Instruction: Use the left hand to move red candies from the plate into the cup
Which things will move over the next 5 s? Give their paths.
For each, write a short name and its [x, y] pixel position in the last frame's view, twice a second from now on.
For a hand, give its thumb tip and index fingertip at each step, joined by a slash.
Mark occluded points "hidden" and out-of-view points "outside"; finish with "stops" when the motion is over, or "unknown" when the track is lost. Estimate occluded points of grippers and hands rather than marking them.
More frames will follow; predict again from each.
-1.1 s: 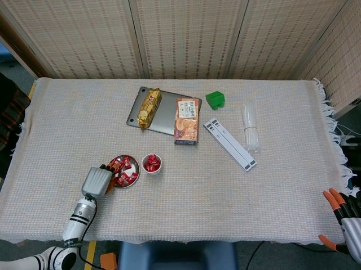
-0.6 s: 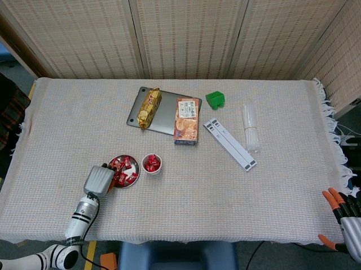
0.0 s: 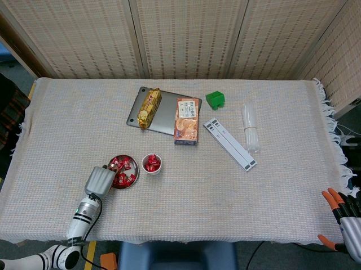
red wrapped candy: [115, 174] hidden hidden [144, 165] [151, 163] stops
red wrapped candy: [117, 181] [117, 181] [117, 181] hidden [117, 181] hidden [117, 181] [117, 181] [117, 181] hidden [149, 155]
left robot hand: [114, 178]/[117, 169] [115, 179]/[116, 173] [116, 175]/[119, 168] [144, 168]/[147, 160] [147, 169]/[153, 156] [128, 177]/[133, 165] [120, 182]/[123, 172] [117, 183]/[120, 175] [118, 182]/[121, 176] [120, 177]/[122, 171] [144, 162]/[146, 154]

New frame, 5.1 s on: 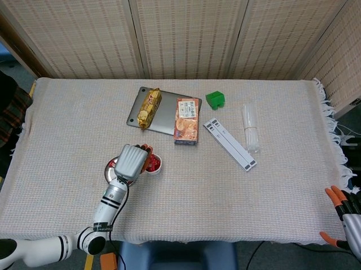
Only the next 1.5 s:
left robot hand: [149, 159]/[152, 150] [152, 163]/[156, 153] [139, 177]/[146, 159] [121, 192]/[128, 168]

